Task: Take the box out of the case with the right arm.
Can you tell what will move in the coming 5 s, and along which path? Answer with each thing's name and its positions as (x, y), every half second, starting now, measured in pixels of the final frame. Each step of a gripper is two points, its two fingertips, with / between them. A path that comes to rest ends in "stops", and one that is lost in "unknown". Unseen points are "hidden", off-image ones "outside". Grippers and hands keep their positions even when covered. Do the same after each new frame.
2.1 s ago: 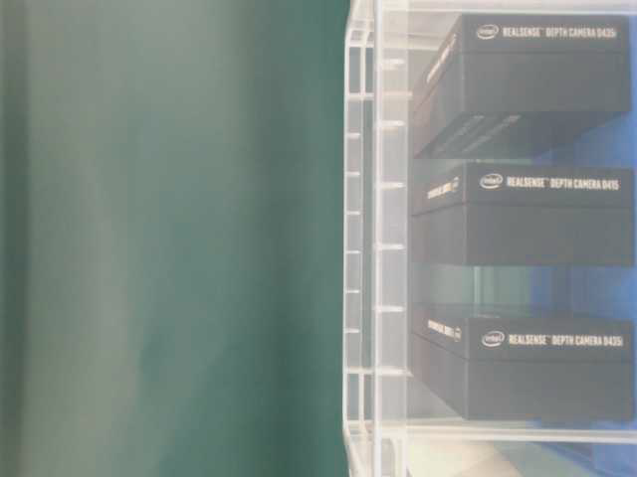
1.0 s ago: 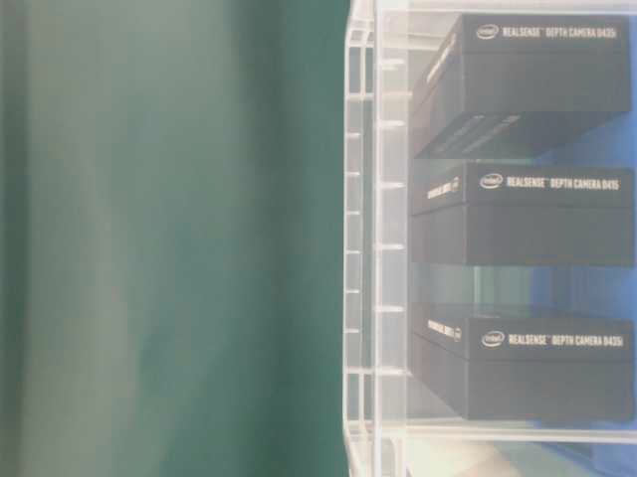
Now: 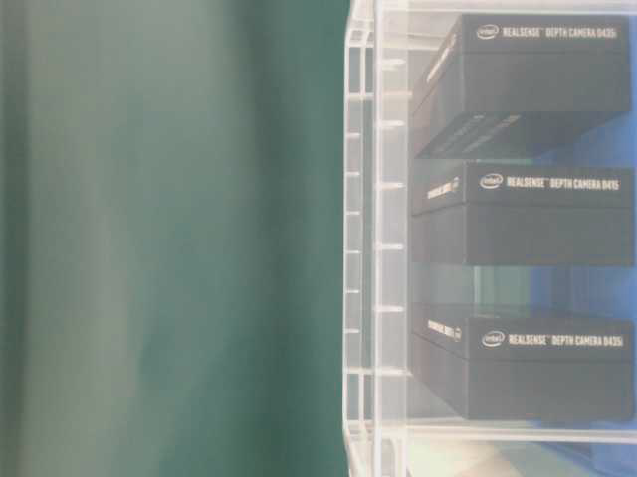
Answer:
robot's right gripper: outside outside outside outside outside outside outside (282, 190)/(289, 78) (283, 278)/(295, 164) stops

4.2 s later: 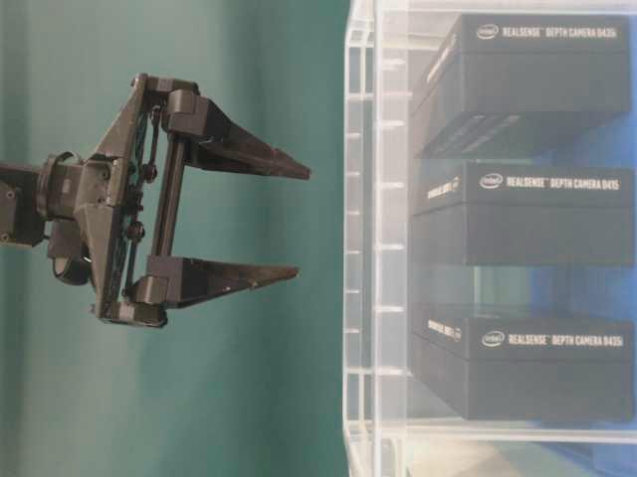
black RealSense D415 box: (527, 215) (527, 215) (527, 215) (527, 215) (527, 215) (527, 215) (527, 213) (526, 210) (480, 209) (338, 208) (248, 205)
robot's right gripper: (284, 278)/(296, 164) (284, 278)/(296, 163) (284, 278)/(296, 164) (299, 277)/(310, 163) (359, 284)/(371, 170) (435, 280)/(438, 164) (470, 282)/(477, 165) (470, 262)/(475, 177) (438, 273)/(444, 189) (297, 261)/(304, 176) (184, 252)/(193, 167)

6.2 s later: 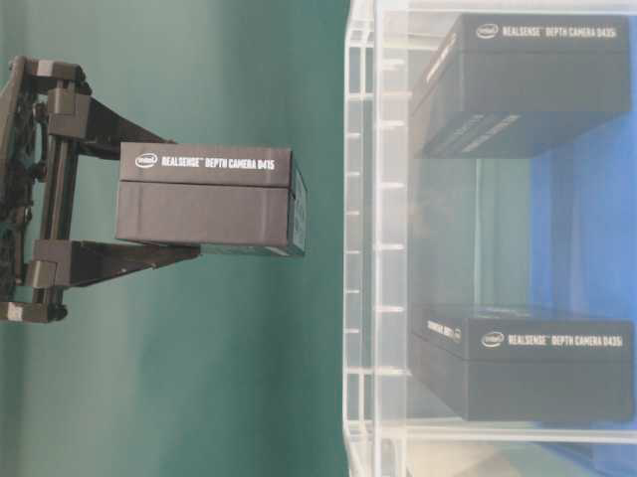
black RealSense D415 box: (211, 199) (211, 199) (207, 195) (198, 187) (164, 167) (143, 131) (301, 104) (488, 115) (603, 143) (612, 167) (612, 167)
robot's right gripper: (184, 249)/(192, 164) (184, 248)/(192, 164) (183, 247)/(190, 163) (180, 248)/(187, 159) (142, 244)/(152, 134) (82, 213)/(103, 59) (202, 221)/(212, 57) (498, 219)/(512, 50) outside outside (582, 283)/(611, 48)

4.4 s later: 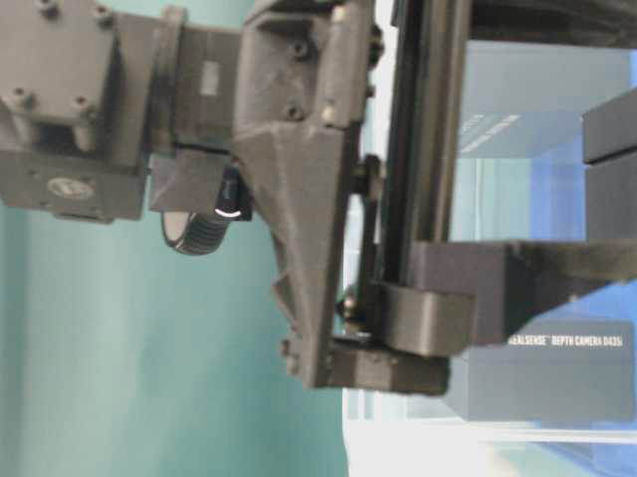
robot's right gripper: outside (620, 278)/outside (421, 267)/(438, 39) (353, 138)/outside outside outside outside outside outside outside (285, 61)/outside

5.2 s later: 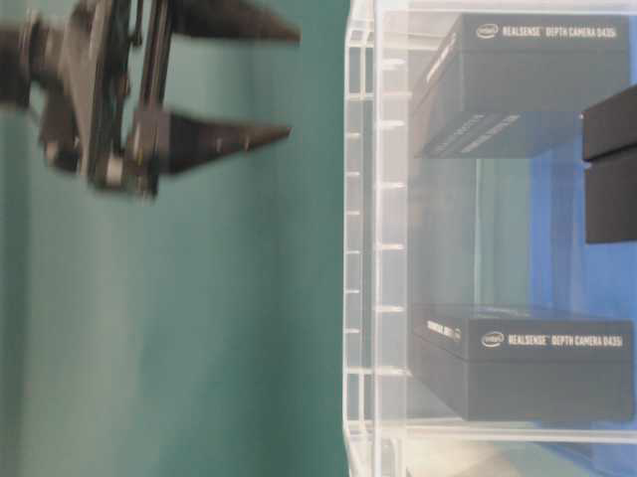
robot's right gripper: (280, 131)/(289, 22) (280, 318)/(297, 207) (291, 408)/(315, 293) (297, 410)/(321, 290) (301, 417)/(325, 297) (304, 418)/(329, 298) (304, 419)/(329, 299) (307, 418)/(331, 298) (319, 420)/(341, 300) (370, 420)/(386, 301) (415, 410)/(429, 293)

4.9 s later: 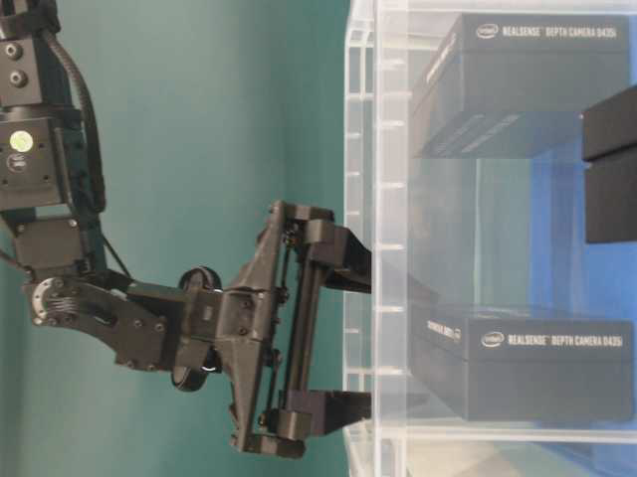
black RealSense D435i box: (527, 362) (527, 362) (526, 360) (525, 358) (523, 356) (437, 350) (279, 343) (229, 345) stops
robot's right gripper: (408, 406)/(421, 289) (458, 416)/(473, 297) (460, 418)/(477, 300) (473, 406)/(486, 307) (475, 399)/(486, 310) (418, 389)/(427, 301) (254, 381)/(268, 296) (203, 388)/(222, 303) stops

